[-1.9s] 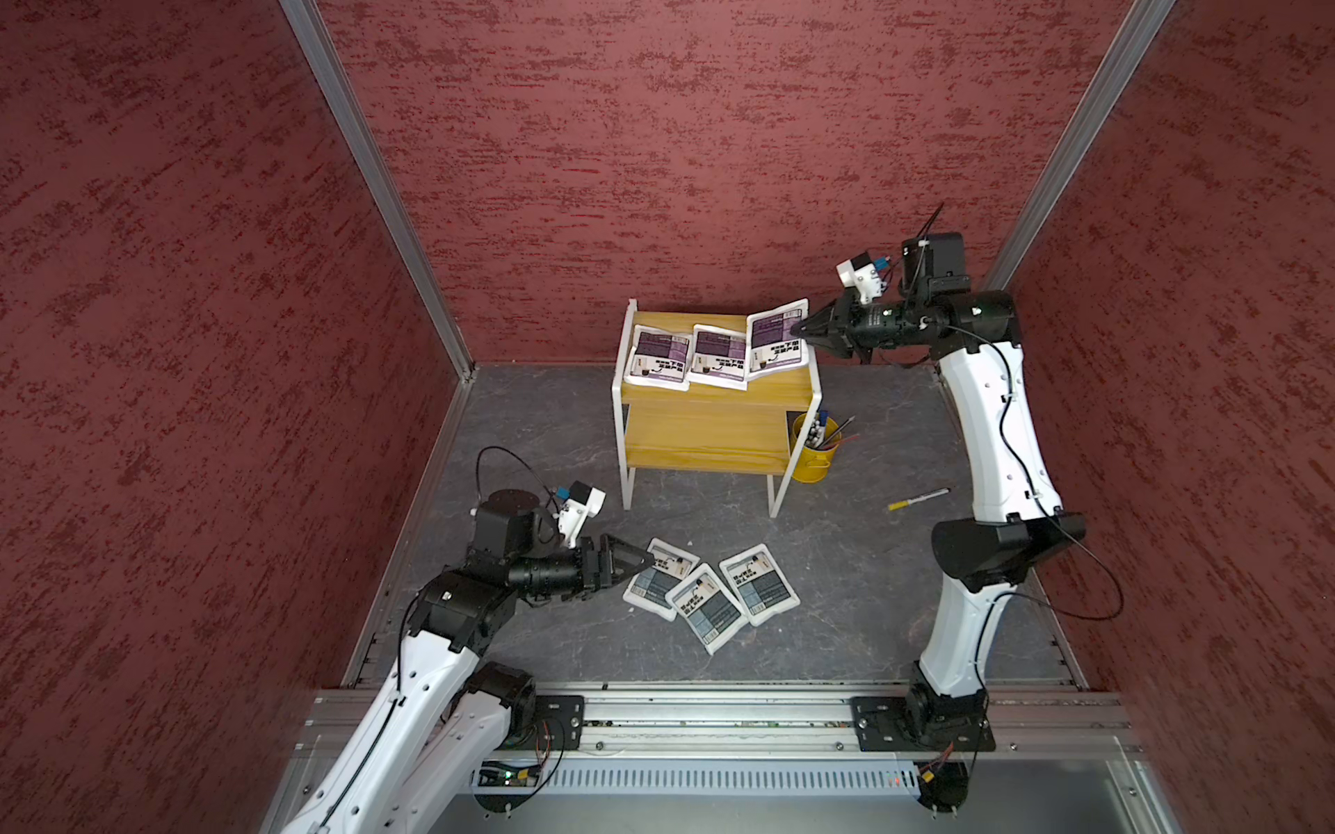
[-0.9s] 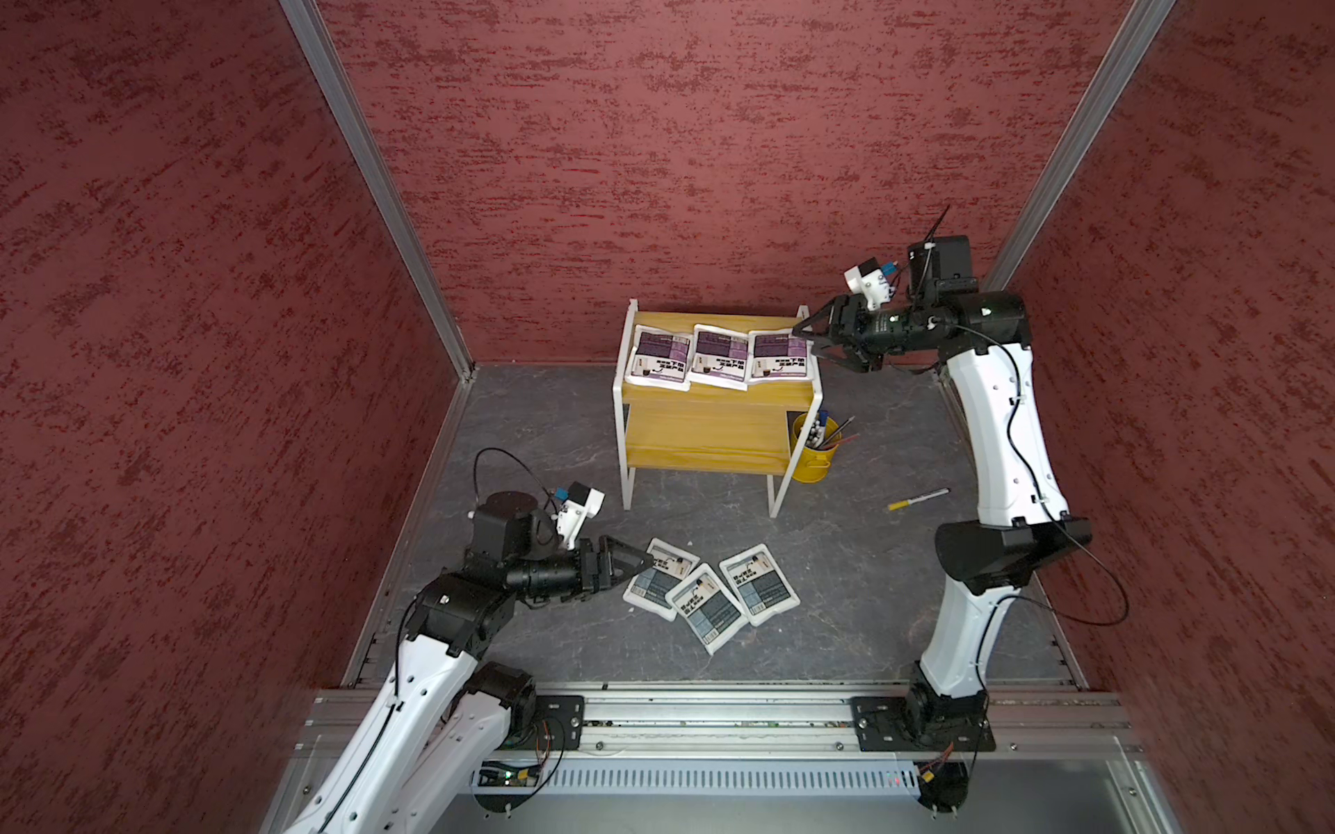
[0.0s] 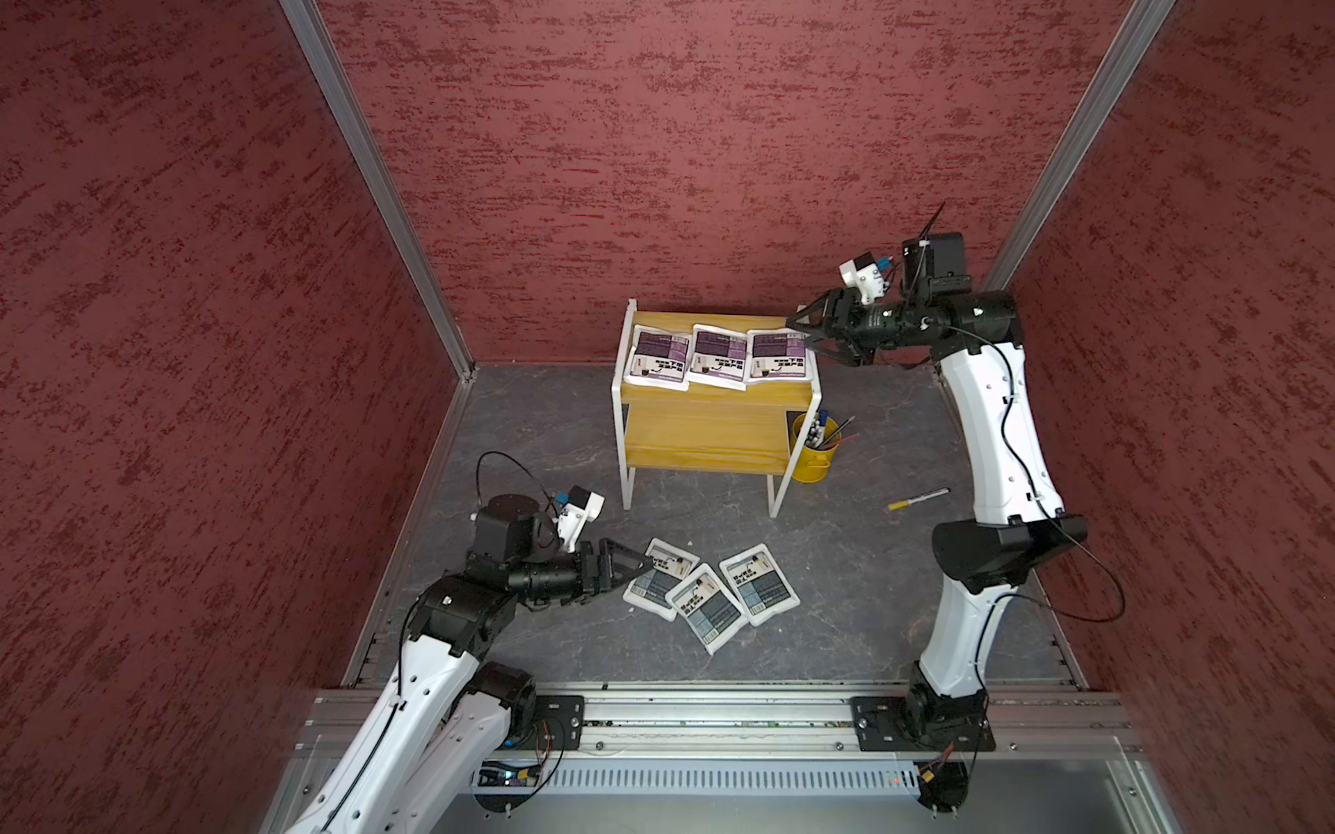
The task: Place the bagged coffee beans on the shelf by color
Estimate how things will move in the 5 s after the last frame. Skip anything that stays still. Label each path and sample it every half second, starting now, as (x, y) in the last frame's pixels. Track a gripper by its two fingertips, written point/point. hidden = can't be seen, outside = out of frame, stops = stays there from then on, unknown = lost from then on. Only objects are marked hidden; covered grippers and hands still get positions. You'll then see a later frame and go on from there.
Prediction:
robot's left gripper: (633, 573)/(651, 564) (634, 574)/(652, 563) (632, 574)/(652, 565) (631, 575)/(652, 566) (630, 576)/(651, 566) (630, 586)/(652, 573) (654, 635)/(680, 620) (673, 629)/(698, 615) (677, 630)/(701, 615) (680, 628)/(698, 617) (681, 625)/(690, 620)
robot's right gripper: (791, 322)/(807, 341) (793, 319)/(810, 338) (796, 329)/(814, 347) (787, 334)/(806, 351) (783, 331)/(802, 348) (739, 496)/(760, 502) (709, 597)/(736, 600) (703, 591)/(730, 595) (710, 593)/(736, 597) (694, 608)/(719, 612) (693, 608)/(717, 614)

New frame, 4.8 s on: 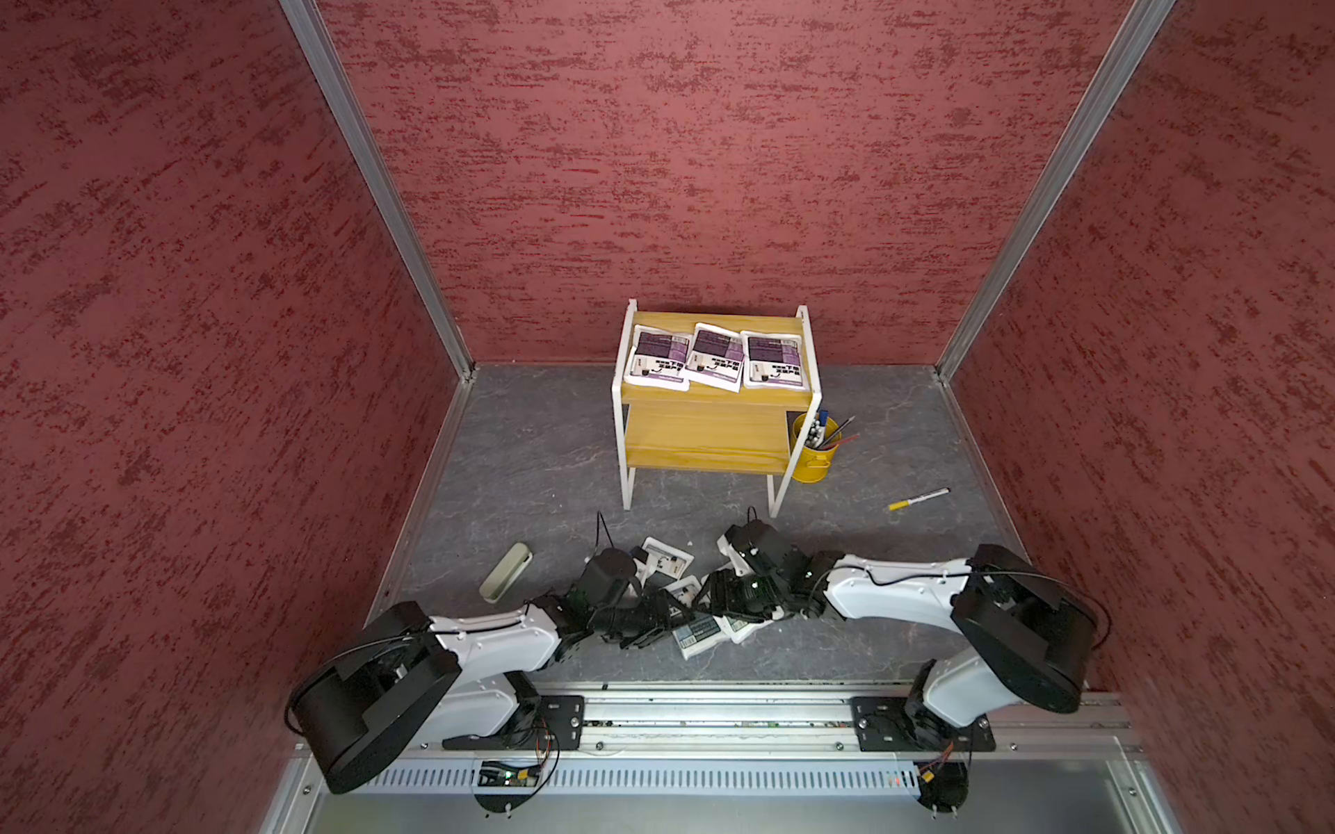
blue-grey coffee bag: (693, 617) (689, 617) (687, 593) (689, 556) (689, 551) (686, 548) (688, 536) (686, 502) (683, 462) (671, 444) (667, 439)
robot's left gripper: (680, 627)/(694, 618) (681, 624)/(686, 621) (670, 600)/(674, 597) (679, 565)/(681, 562) (682, 560)/(683, 557) (676, 558)/(678, 555) (666, 561)/(672, 551) (622, 551)/(634, 535) (609, 563)/(626, 544) stops
robot's right gripper: (693, 608)/(717, 613) (698, 613)/(723, 619) (695, 586)/(714, 593) (716, 567)/(727, 575) (707, 567)/(713, 574) (710, 572)/(712, 575) (710, 564)/(711, 566) (704, 528)/(704, 530) (698, 490)/(699, 492) (683, 471)/(685, 472) (677, 471)/(679, 473)

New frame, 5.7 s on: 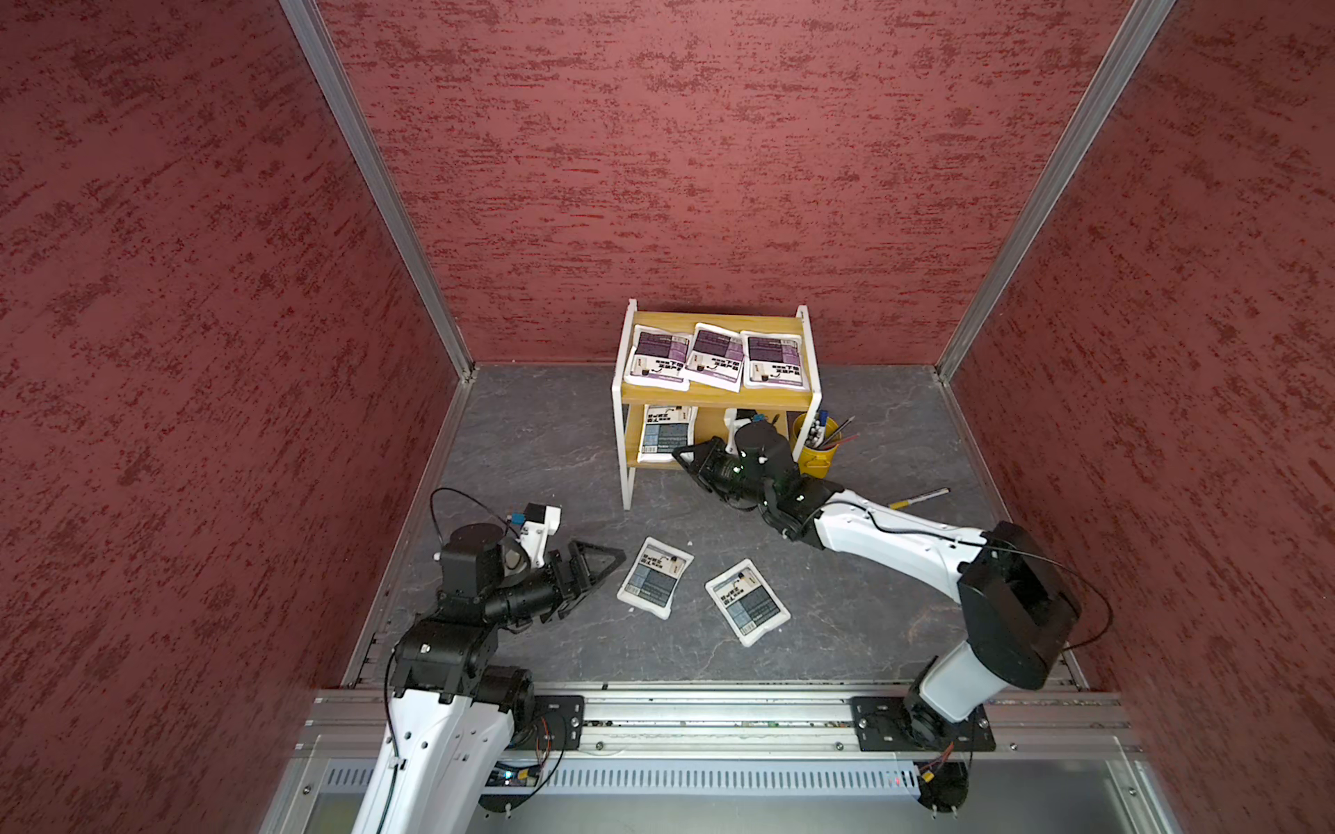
robot's left gripper: (604, 577)/(624, 556) (603, 579)/(623, 558) (603, 580)/(623, 559) (603, 582)/(623, 561) (603, 582)/(623, 560) (604, 581)/(624, 559) (605, 582)/(625, 556) (612, 587)/(640, 557) (614, 586)/(650, 558) (634, 575)/(669, 553) (643, 593)/(675, 571)
robot's right gripper: (677, 451)/(679, 453) (666, 446)/(668, 448) (663, 448)/(667, 453) (658, 438)/(670, 454) (664, 445)/(680, 465) (674, 471)/(692, 491) (689, 505)/(710, 522) (686, 564)/(709, 579) (668, 582)/(690, 597) stops

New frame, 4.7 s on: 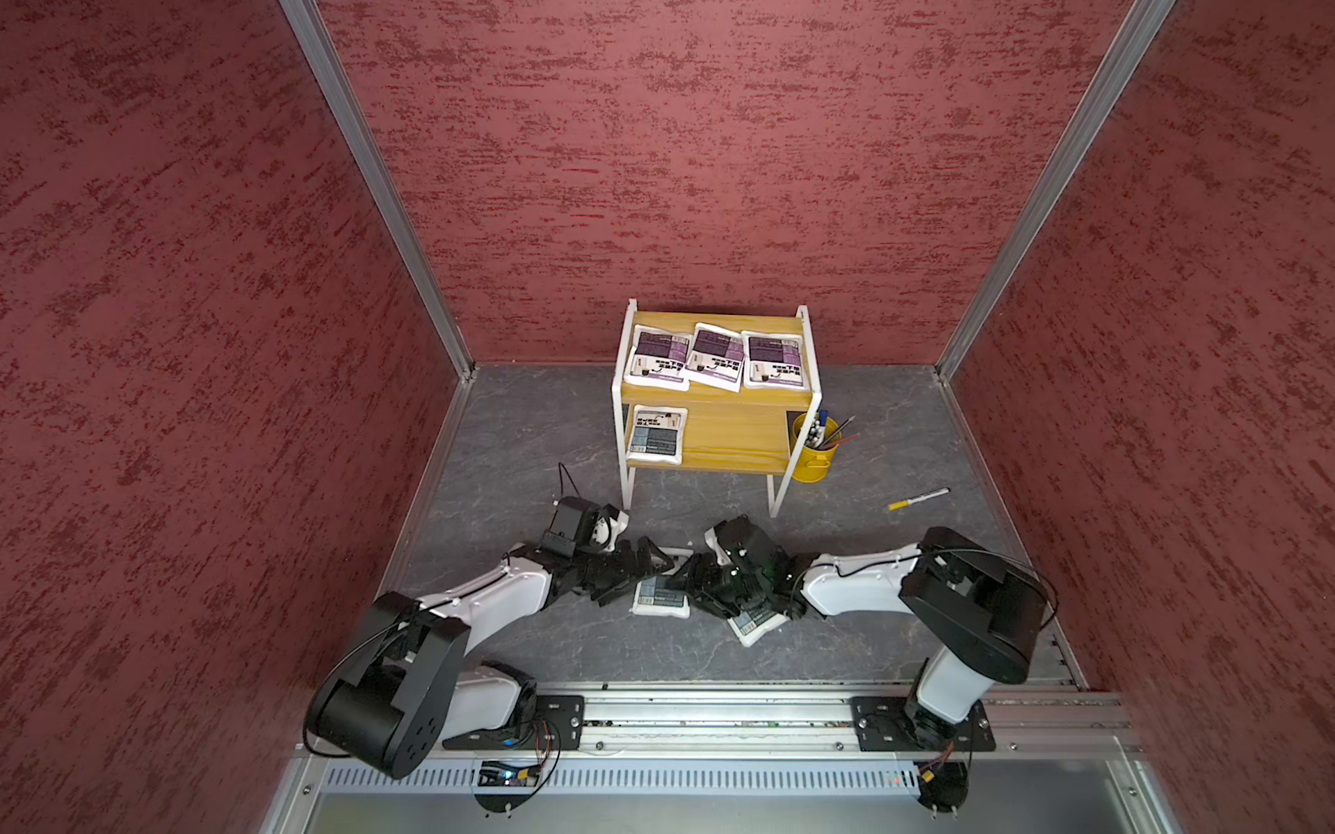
blue-grey coffee bag: (663, 582) (671, 586) (675, 588) (679, 585) (693, 571) (688, 551) (675, 552) (672, 554) (670, 537) stops
robot's left gripper: (639, 587)/(673, 566) (651, 594)/(682, 573) (652, 595)/(683, 573) (646, 598)/(674, 574) (643, 586)/(659, 559) (656, 546)/(659, 523) (659, 527)/(660, 514) (660, 524)/(660, 522) (655, 508)/(655, 507) stops
robot's right gripper: (665, 587)/(686, 602) (667, 590)/(684, 603) (677, 599)/(685, 605) (681, 598)/(686, 603) (694, 584)/(698, 587) (683, 558)/(685, 559) (678, 565)/(680, 567) (678, 566)/(681, 568) (695, 569)/(700, 576) (691, 557)/(694, 563) (689, 558)/(689, 559)

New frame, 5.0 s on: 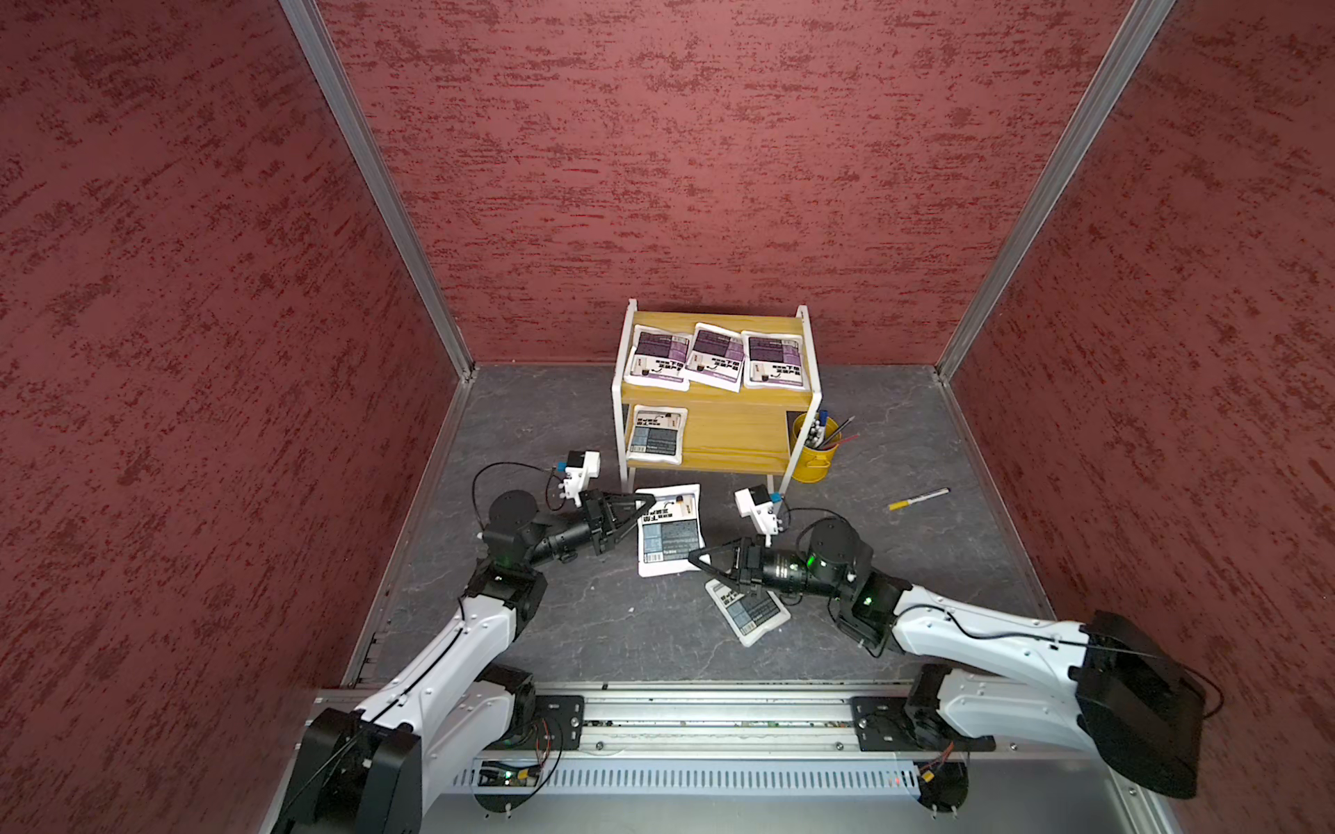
blue-grey coffee bag: (670, 530) (693, 507) (718, 478) (721, 452) stops
robot's left gripper: (654, 503)/(654, 500) (640, 514)/(642, 495) (630, 532)/(634, 511) (641, 566)/(657, 547) (646, 578)/(666, 559) (659, 548)/(674, 528) (671, 521)/(681, 502) (669, 520)/(679, 501) (671, 518)/(681, 499) (669, 525)/(678, 506) (660, 526)/(669, 507)
robot's right gripper: (689, 558)/(689, 559) (705, 549)/(706, 550) (729, 507)/(730, 508) (727, 475)/(728, 477) (722, 460)/(723, 462) (724, 466)/(725, 468) (725, 476)/(729, 481) (728, 469)/(731, 474) (725, 453)/(732, 465) (732, 445)/(745, 472) (741, 464)/(758, 491)

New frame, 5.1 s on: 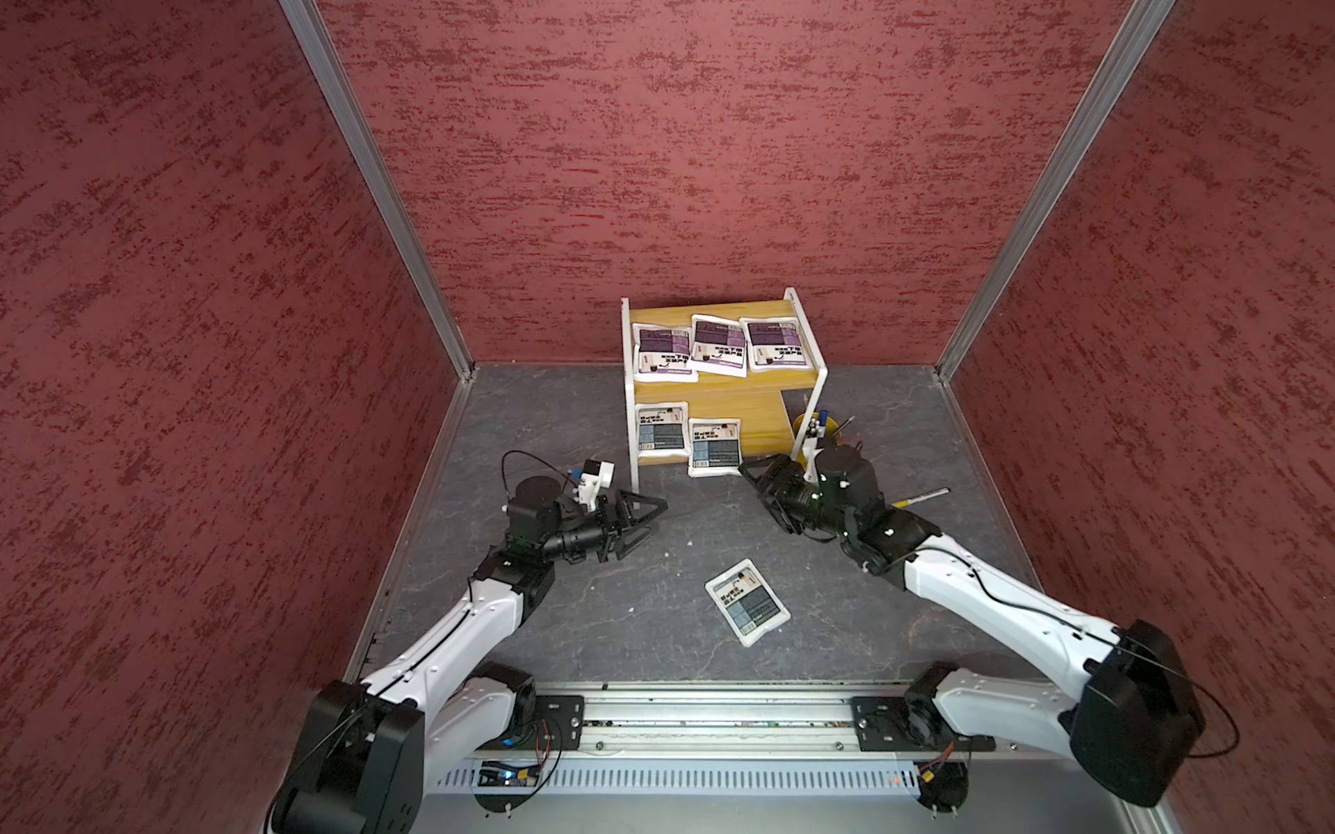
robot's left gripper: (658, 525)/(666, 506) (639, 538)/(647, 519) (626, 548)/(634, 527) (625, 553)/(633, 533) (625, 555)/(634, 535) (624, 555)/(633, 535) (625, 556)/(633, 535) (625, 556)/(634, 535) (647, 579)/(662, 559) (673, 608)/(695, 590) (681, 615)/(705, 596)
robot's right gripper: (740, 468)/(757, 495) (728, 502)/(730, 504) (707, 491)/(708, 492) (699, 472)/(700, 474) (699, 463)/(700, 464) (705, 463)/(707, 464) (712, 460)/(713, 461) (715, 461)/(716, 462) (735, 510)/(747, 517) (749, 567)/(773, 580) (745, 577)/(771, 591)

